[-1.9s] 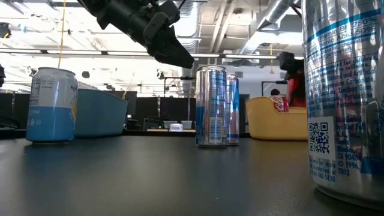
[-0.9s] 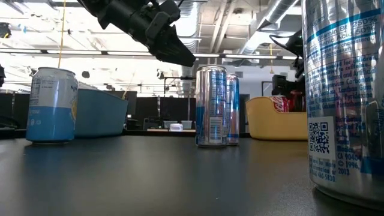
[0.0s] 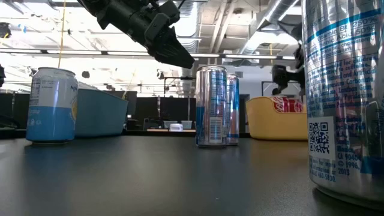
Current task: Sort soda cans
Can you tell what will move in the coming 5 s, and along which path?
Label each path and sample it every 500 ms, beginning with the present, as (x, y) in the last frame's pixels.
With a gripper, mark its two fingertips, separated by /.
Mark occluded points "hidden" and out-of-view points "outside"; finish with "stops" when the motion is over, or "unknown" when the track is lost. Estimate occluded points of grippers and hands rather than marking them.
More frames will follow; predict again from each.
left gripper: (193, 61)/(190, 67) (192, 62)/(188, 69) (192, 62)/(188, 69) (192, 63)/(188, 70) (191, 64)/(187, 70) (190, 65)/(187, 71) (187, 70)/(184, 75) (187, 70)/(184, 75) (188, 69)/(185, 74) (188, 69)/(184, 75) (185, 67)/(182, 73)
right gripper: (302, 95)/(274, 94) (312, 83)/(287, 81) (308, 99)/(295, 97) (303, 107)/(296, 105) (298, 109)/(293, 107) (294, 112)/(290, 110) (298, 114)/(295, 112) (297, 114)/(293, 112) (292, 112)/(289, 110) (291, 111)/(288, 109) (291, 103)/(287, 101)

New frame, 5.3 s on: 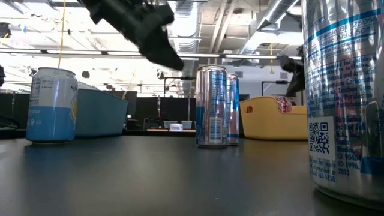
left gripper: (183, 64)/(180, 70) (145, 11)/(110, 17) (84, 19)/(54, 23) (71, 38)/(60, 30) outside outside outside outside outside outside outside
right gripper: (290, 95)/(287, 94) (271, 47)/(272, 50) (271, 33)/(274, 37) (271, 24)/(273, 27) (271, 28)/(273, 32) stops

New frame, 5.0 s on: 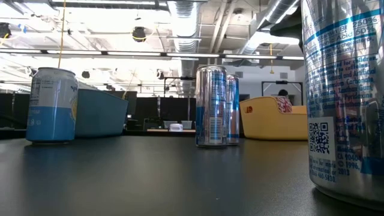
red Coke can: hidden hidden (1, 84) (91, 88) (154, 94) (165, 97) (165, 98) (165, 98) (165, 98) stops
left gripper: outside outside (0, 39)/(12, 36) (80, 58)/(104, 44) (143, 71)/(168, 47) (159, 73)/(180, 48) (136, 67)/(162, 54) (91, 57)/(128, 59) (44, 50)/(93, 52) (77, 82)/(111, 86) (120, 94)/(137, 93)
right gripper: (269, 30)/(271, 34) (267, 33)/(269, 37) (265, 36)/(267, 40) (263, 18)/(285, 43) (263, 3)/(291, 38) (260, 0)/(289, 29) (235, 1)/(271, 24) (200, 3)/(232, 24) (177, 16)/(180, 39) (176, 30)/(185, 47) (171, 23)/(183, 46)

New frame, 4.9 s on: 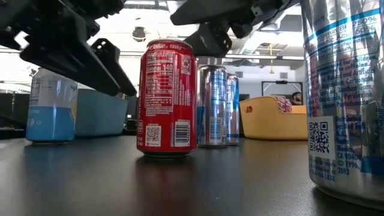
red Coke can: (167, 98) (172, 99) (178, 98) (185, 98) (210, 70) (249, 24) (284, 40) (302, 74) (301, 97) (295, 110) (293, 113)
left gripper: (115, 94)/(134, 94) (140, 95)/(146, 90) (148, 85)/(151, 88) (155, 75)/(155, 86) (161, 60)/(159, 74) (165, 42)/(162, 55) (161, 40)/(158, 54) (161, 43)/(158, 54) (163, 47)/(158, 56) (163, 50)/(157, 59) (161, 52)/(155, 62)
right gripper: (172, 20)/(182, 44) (169, 34)/(190, 50) (175, 42)/(197, 57) (182, 51)/(204, 63) (207, 36)/(226, 44) (244, 6)/(258, 7) (280, 22)/(294, 23) (296, 62)/(311, 61) (293, 87)/(310, 85) (285, 94)/(304, 94) (281, 87)/(297, 88)

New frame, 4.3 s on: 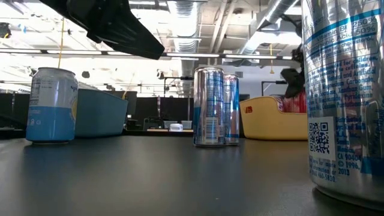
left gripper: (163, 49)/(158, 58) (161, 51)/(156, 61) (160, 54)/(153, 64) (162, 62)/(157, 71) (178, 71)/(169, 78) (193, 78)/(178, 83) (170, 73)/(162, 76) (164, 67)/(154, 73) (155, 71)/(148, 76) (149, 76)/(145, 79) (144, 81)/(141, 84)
right gripper: (287, 97)/(306, 96) (282, 90)/(300, 90) (278, 83)/(293, 85) (277, 66)/(290, 74) (279, 42)/(286, 40) (280, 30)/(283, 5) (278, 39)/(286, 48) outside outside outside outside

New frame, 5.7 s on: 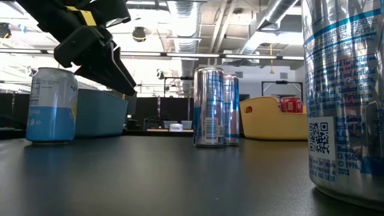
left gripper: (135, 85)/(133, 95) (138, 84)/(137, 93) (139, 88)/(137, 94) (139, 92)/(136, 95) (136, 93)/(133, 97) (136, 93)/(133, 97) (137, 93)/(134, 97) (137, 93)/(134, 97) (139, 90)/(136, 94) (136, 64)/(132, 71) (129, 28)/(128, 41)

